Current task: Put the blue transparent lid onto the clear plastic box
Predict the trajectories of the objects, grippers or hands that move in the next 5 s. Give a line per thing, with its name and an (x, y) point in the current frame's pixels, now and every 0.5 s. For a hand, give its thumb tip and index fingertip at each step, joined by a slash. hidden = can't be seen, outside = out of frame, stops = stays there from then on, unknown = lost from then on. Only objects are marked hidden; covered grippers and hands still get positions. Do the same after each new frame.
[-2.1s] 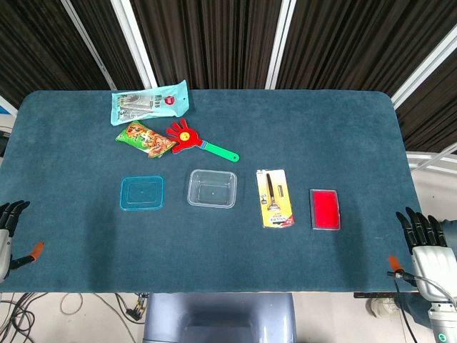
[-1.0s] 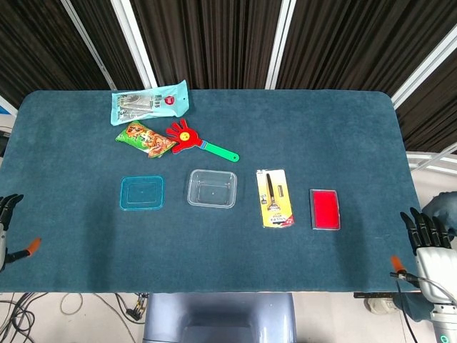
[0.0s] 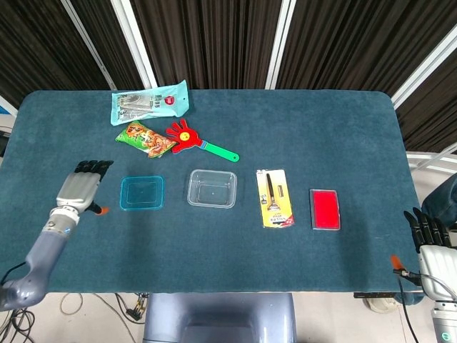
blue transparent lid: (142, 193) (142, 193) (142, 193) (142, 193) (142, 193) (142, 193) (142, 193) (142, 193) (141, 186) (164, 176) (199, 178)
left robot hand: (109, 209)/(114, 161) (121, 211)/(128, 166) (131, 213)/(140, 169) (137, 213)/(146, 169) (138, 213)/(149, 171) (139, 214)/(151, 171) (139, 213)/(151, 171) (139, 212)/(149, 172) (140, 207)/(146, 165) (160, 198)/(169, 153) (192, 200)/(206, 156)

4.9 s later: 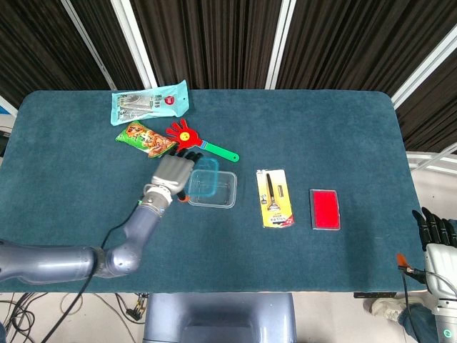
blue transparent lid: (196, 176) (214, 186) stops
left robot hand: (188, 199)/(202, 154) (208, 207)/(222, 164) (207, 207)/(223, 165) (207, 209)/(223, 168) (207, 210)/(223, 169) (207, 210)/(222, 168) (208, 210)/(223, 169) (207, 209)/(222, 168) (206, 209)/(224, 168) (205, 212)/(224, 170) (204, 209)/(224, 166)

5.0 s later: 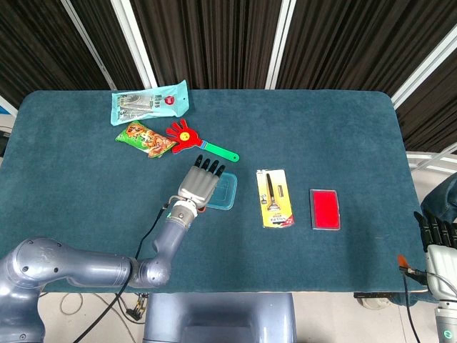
left robot hand: (204, 209)/(224, 166) (210, 202)/(228, 163) (223, 178)/(230, 161) (221, 172)/(226, 156) (226, 180)/(231, 163) (228, 183)/(234, 165) (230, 185)/(236, 168) (231, 186)/(238, 170) (232, 186)/(239, 171) (231, 186)/(239, 170) (222, 193)/(231, 177)

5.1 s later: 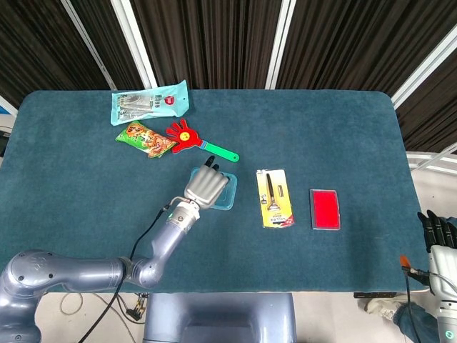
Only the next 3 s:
left robot hand: (220, 194)/(229, 179) (225, 201)/(234, 187) (228, 204)/(237, 191) (228, 205)/(237, 193) (227, 205)/(236, 192) (211, 186)/(221, 167) (138, 193)/(142, 163)

